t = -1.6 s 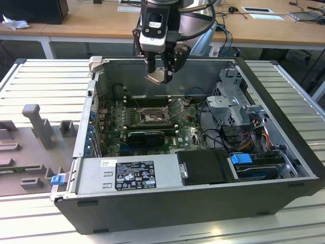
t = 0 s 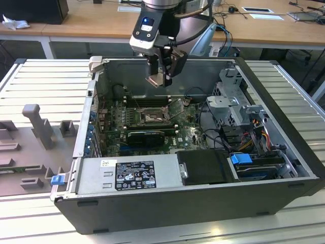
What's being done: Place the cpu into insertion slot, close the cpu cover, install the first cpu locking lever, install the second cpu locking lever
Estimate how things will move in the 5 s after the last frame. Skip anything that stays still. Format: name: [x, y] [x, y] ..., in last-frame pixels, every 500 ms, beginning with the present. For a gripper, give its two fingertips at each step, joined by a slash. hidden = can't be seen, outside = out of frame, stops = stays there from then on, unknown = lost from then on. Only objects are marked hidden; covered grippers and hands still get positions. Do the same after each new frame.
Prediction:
silver CPU chip: [159, 80] [159, 81] [159, 82] [159, 84] [159, 87] [159, 88] [159, 90] [160, 91] [160, 93] [160, 94] [160, 97]
gripper: [166, 85]/[155, 76] [166, 87]/[156, 78] [166, 89]/[156, 79] [165, 91]/[157, 81] [165, 93]/[158, 83] [164, 95]/[158, 84] [164, 97]/[159, 86] [163, 99]/[160, 87] [163, 100]/[160, 89] [162, 102]/[161, 90] [161, 104]/[162, 93]

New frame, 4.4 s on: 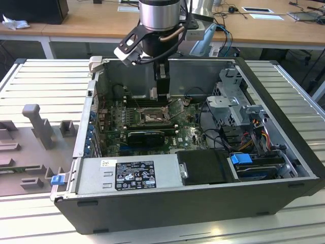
silver CPU chip: [160, 94] [160, 96] [159, 98] [159, 100] [159, 101] [159, 102] [158, 102] [158, 103] stops
gripper: [162, 101]/[161, 90] [161, 103]/[162, 92] [161, 106]/[161, 95] [161, 107]/[160, 96] [160, 108]/[160, 97] [160, 109]/[160, 97] [160, 109]/[160, 98] [159, 110]/[159, 99] stops

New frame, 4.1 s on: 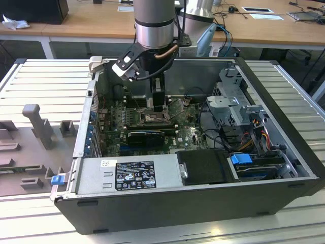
silver CPU chip: [157, 104] [157, 105] [157, 105] [157, 105] [157, 106] [156, 108] [156, 109] [156, 110] [155, 111] stops
gripper: [158, 111]/[157, 100] [158, 112]/[157, 101] [158, 112]/[157, 101] [158, 113]/[157, 101] [158, 114]/[157, 103] [157, 114]/[156, 103] [157, 116]/[156, 105] [157, 116]/[155, 105] [155, 119]/[154, 108] stops

